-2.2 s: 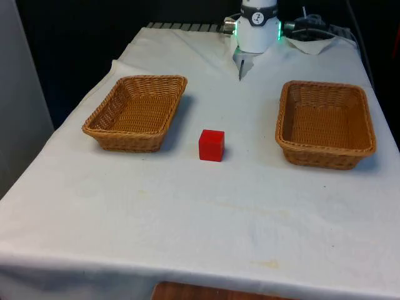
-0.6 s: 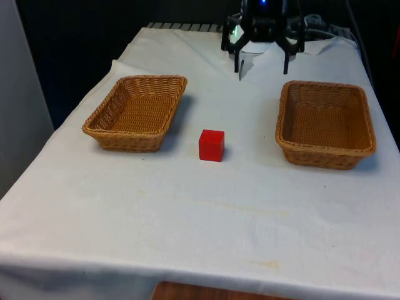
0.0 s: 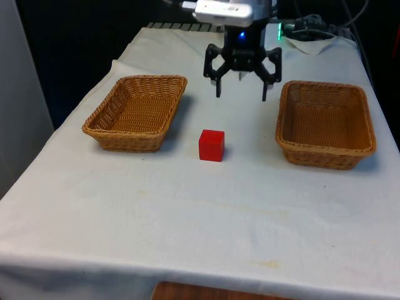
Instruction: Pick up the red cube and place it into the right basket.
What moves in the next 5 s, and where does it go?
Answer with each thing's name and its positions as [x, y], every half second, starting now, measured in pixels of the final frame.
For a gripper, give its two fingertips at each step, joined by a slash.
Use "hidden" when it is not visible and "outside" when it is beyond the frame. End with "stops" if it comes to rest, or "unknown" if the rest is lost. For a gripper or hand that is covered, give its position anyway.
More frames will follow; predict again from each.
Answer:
red cube: [211, 146] [211, 146] [211, 146] [211, 146] [211, 146] [211, 146] [210, 146] [208, 145] [208, 128] [206, 109] [197, 97]
black two-finger gripper: [218, 96]/[264, 100] [215, 113]/[260, 116] [205, 122]/[249, 125] [197, 131]/[240, 133] [196, 137]/[237, 140] [192, 141]/[233, 144] [192, 144]/[226, 147] [195, 145]/[220, 147] [193, 129]/[220, 131] [192, 110]/[219, 112] [182, 97]/[210, 100]

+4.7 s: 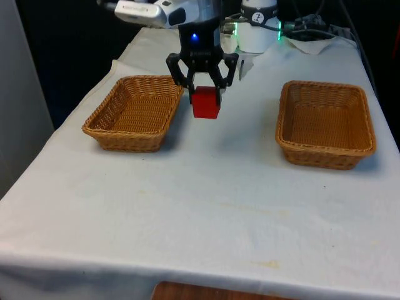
red cube: [206, 103] [189, 94] [164, 91] [144, 91] [137, 96] [133, 104] [137, 115] [139, 119] stops
black two-finger gripper: [191, 103]/[219, 105] [174, 95]/[202, 97] [149, 90]/[176, 93] [131, 90]/[155, 93] [124, 95]/[148, 99] [119, 102]/[143, 106] [122, 112]/[148, 115] [118, 107]/[155, 110] [122, 94]/[160, 97] [133, 84]/[173, 85] [152, 75]/[193, 74]

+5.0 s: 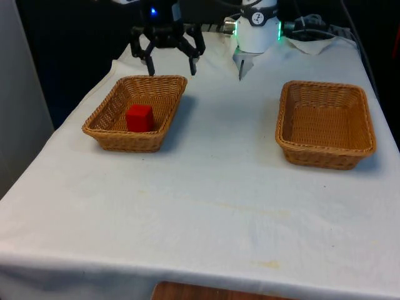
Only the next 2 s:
black two-finger gripper: [152, 75]/[193, 74] [173, 68]/[216, 66] [194, 62]/[238, 59] [207, 53]/[251, 48] [214, 42]/[260, 37]

